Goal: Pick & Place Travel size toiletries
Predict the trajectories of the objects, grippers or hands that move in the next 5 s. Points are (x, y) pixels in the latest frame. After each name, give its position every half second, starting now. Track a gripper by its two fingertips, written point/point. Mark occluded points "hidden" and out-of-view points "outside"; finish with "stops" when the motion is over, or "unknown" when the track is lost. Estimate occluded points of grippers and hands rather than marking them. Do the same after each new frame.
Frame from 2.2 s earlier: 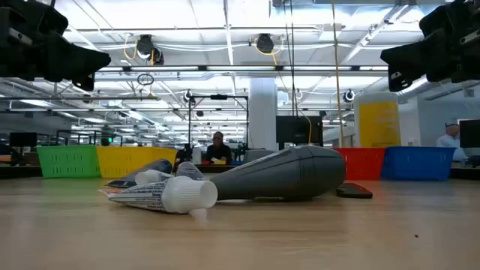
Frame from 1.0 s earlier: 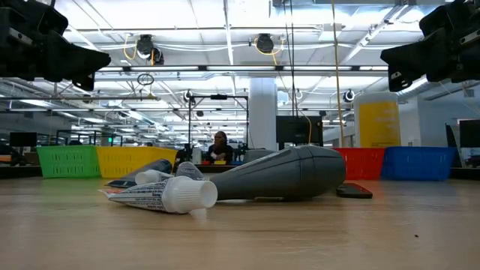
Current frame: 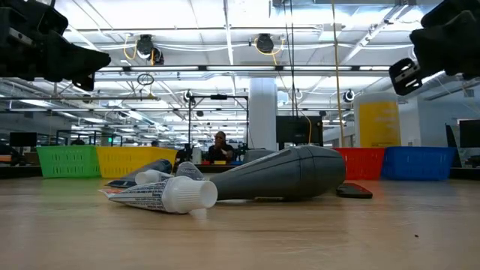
small grey tube: (281, 167) (281, 167) (281, 167) (281, 167) (281, 167) (292, 141) (319, 117) (337, 140) hidden hidden hidden
robot's left gripper: (111, 58)/(110, 57) (111, 58)/(110, 57) (111, 58)/(110, 57) (111, 58)/(110, 57) (111, 58)/(110, 57) (111, 58)/(110, 57) (111, 58)/(110, 57) (111, 58)/(110, 57) (111, 58)/(110, 57) (111, 58)/(110, 57) (110, 24)/(108, 23)
robot's right gripper: (420, 61)/(419, 61) (390, 67)/(390, 67) (306, 94)/(301, 99) (272, 134)/(261, 144) (271, 174)/(263, 176) (265, 124)/(260, 132) (324, 125)/(323, 125) (325, 165)/(322, 163) (323, 167)/(319, 163) (319, 129)/(320, 126) (287, 76)/(286, 86)

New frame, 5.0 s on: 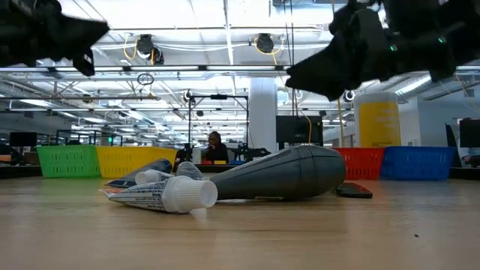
dark grey squeeze tube: (142, 173) (142, 173) (142, 173) (142, 173) (144, 173) (154, 172) (154, 141) (144, 89) (138, 125) hidden hidden
robot's left gripper: (110, 24)/(108, 23) (140, 47)/(139, 45) (139, 115)/(139, 114) (126, 165)/(132, 157) (138, 176)/(165, 165) (159, 183)/(175, 177) (178, 149)/(178, 149) (150, 92)/(151, 92) (141, 128)/(144, 129) (152, 150)/(155, 150) (149, 158)/(153, 158)
robot's right gripper: (287, 76)/(286, 86) (265, 140)/(268, 142) (267, 165)/(270, 165) (271, 178)/(274, 177) (271, 180)/(274, 178) stops

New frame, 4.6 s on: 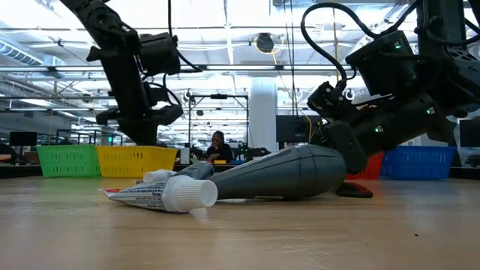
black comb: (353, 191) (353, 191) (353, 191) (353, 191) (353, 191) (353, 191) (353, 191) (353, 191) (371, 193) (393, 197) (403, 212)
robot's left gripper: (152, 151)/(155, 152) (150, 158)/(153, 158) (145, 155)/(157, 155) (179, 100)/(187, 95) (220, 115)/(227, 109) (230, 143)/(238, 138) (228, 145)/(236, 141) (228, 146)/(236, 141) (230, 142)/(237, 137) (345, 69)/(358, 56) (385, 42)/(413, 18)
robot's right gripper: (272, 182)/(275, 180) (272, 182)/(275, 180) (272, 182)/(275, 180) (272, 181)/(275, 179) (266, 113)/(263, 121) (334, 58)/(311, 85) (429, 112)/(407, 134) (369, 155)/(348, 156) (388, 210)/(346, 198) (458, 221)/(398, 211) (474, 201)/(421, 209)

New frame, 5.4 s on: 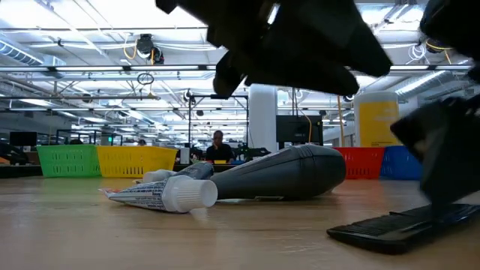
black comb: (409, 226) (409, 226) (398, 224) (386, 223) (379, 220) (374, 218) (366, 217) (356, 215) (371, 201) (399, 199) (418, 198)
large grey bottle: (281, 174) (289, 174) (306, 174) (322, 174) (327, 174) stops
robot's left gripper: (361, 83)/(386, 65) (364, 189)/(388, 184) (367, 204)/(391, 201) (366, 230)/(390, 231) (376, 213)/(402, 210) (319, 199)/(328, 199) (343, 236)/(344, 236) (336, 263)/(336, 263) (350, 263)/(351, 263) (389, 255)/(391, 255) (390, 253)/(394, 254)
robot's right gripper: outside/(434, 211) outside/(419, 162) outside/(384, 190) (421, 238)/(356, 187) (410, 225)/(351, 177) (438, 218)/(365, 167) (411, 224)/(347, 175) (390, 232)/(336, 181) (384, 190)/(336, 151) (405, 200)/(348, 162) (445, 228)/(389, 201)

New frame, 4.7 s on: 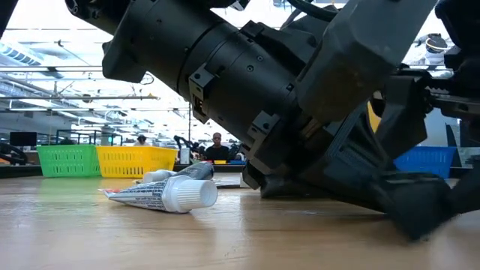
black comb: (414, 202) (420, 195) (454, 105) (429, 116) (403, 126) (400, 139) hidden hidden hidden hidden hidden
robot's left gripper: (392, 254)/(393, 254) (392, 248)/(393, 248) (296, 140)/(297, 140) (202, 130)/(202, 131) (205, 119)/(206, 119) (203, 121)/(204, 121) (200, 125)/(202, 125) (192, 63)/(193, 62) (177, 59)/(178, 59) (157, 142)/(158, 145) (143, 152)/(163, 156)
robot's right gripper: (435, 216)/(361, 176) (431, 224)/(405, 211) outside/(478, 139) (376, 85)/(376, 85) (407, 138)/(407, 138) (397, 163)/(398, 163) (393, 169)/(397, 167) (368, 134)/(373, 134) (332, 89)/(328, 93) (297, 116)/(296, 119) (287, 125)/(289, 130)

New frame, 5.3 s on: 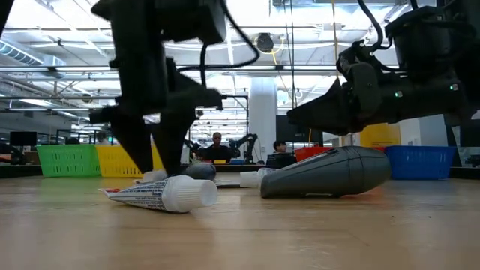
small white tube: (160, 178) (157, 178) (128, 142) (100, 105) hidden hidden hidden hidden hidden hidden hidden
robot's left gripper: (149, 176)/(171, 177) (166, 188)/(175, 188) (149, 144)/(154, 143) (92, 109)/(95, 111) (89, 145)/(91, 146) (81, 162)/(84, 163) (85, 163)/(89, 165) (76, 156)/(88, 161) (132, 119)/(141, 118) (215, 95)/(221, 87) (264, 131)/(274, 122)
robot's right gripper: (287, 122)/(289, 127) (287, 122)/(289, 127) (288, 125)/(289, 130) (288, 126)/(289, 131) (288, 128)/(290, 133) (288, 129)/(290, 133) (288, 129)/(290, 133) (288, 124)/(289, 130) (290, 87)/(284, 95) (294, 92)/(286, 100) (346, 129)/(316, 142)

